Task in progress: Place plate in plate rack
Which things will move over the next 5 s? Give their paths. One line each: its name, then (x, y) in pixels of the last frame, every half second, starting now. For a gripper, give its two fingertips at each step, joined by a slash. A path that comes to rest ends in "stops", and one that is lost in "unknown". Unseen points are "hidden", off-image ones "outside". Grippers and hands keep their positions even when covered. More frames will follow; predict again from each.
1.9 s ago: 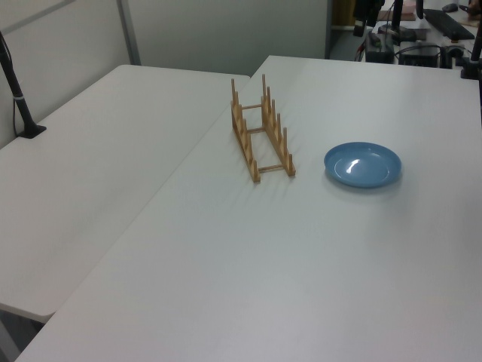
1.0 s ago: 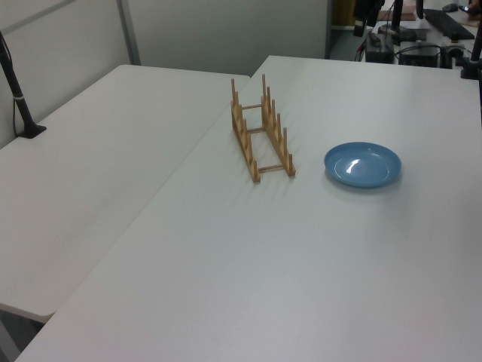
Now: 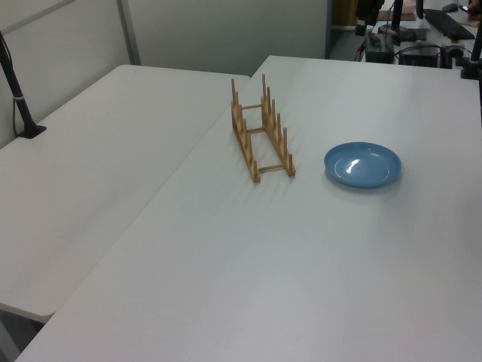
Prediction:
blue plate: (363, 164) (363, 164) (363, 164) (363, 164) (363, 164) (363, 165) (361, 168) (346, 166) (331, 146) (318, 111) (290, 84)
gripper: (371, 26)/(360, 36) (375, 26)/(376, 39) (367, 53)/(368, 67) (365, 95)/(363, 111) (360, 122)/(358, 137) (355, 144)/(352, 152) (354, 147)/(353, 150) (352, 145)/(352, 146) (339, 119)/(338, 120) (326, 82)/(326, 83) (307, 49)/(306, 50)

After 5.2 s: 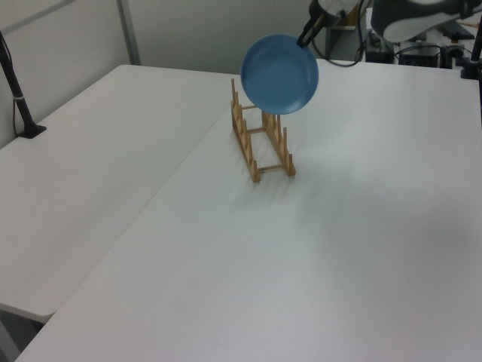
blue plate: (279, 74) (260, 80) (252, 94) (258, 111) (262, 118) (265, 121) (269, 126) (270, 133) (276, 133) stops
gripper: (302, 43)/(301, 45) (283, 52)/(282, 53) (279, 65)/(277, 67) (282, 84)/(281, 85) (285, 86)/(284, 87) (287, 91)/(286, 93) (290, 93)/(289, 95) (289, 101)/(288, 102) (293, 94)/(286, 107) (299, 75)/(279, 101) (314, 61)/(285, 77)

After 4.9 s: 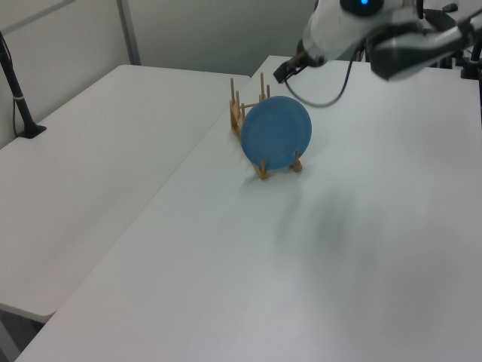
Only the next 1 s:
gripper: (308, 63)/(280, 80) (347, 49)/(318, 58) (364, 41)/(343, 49)

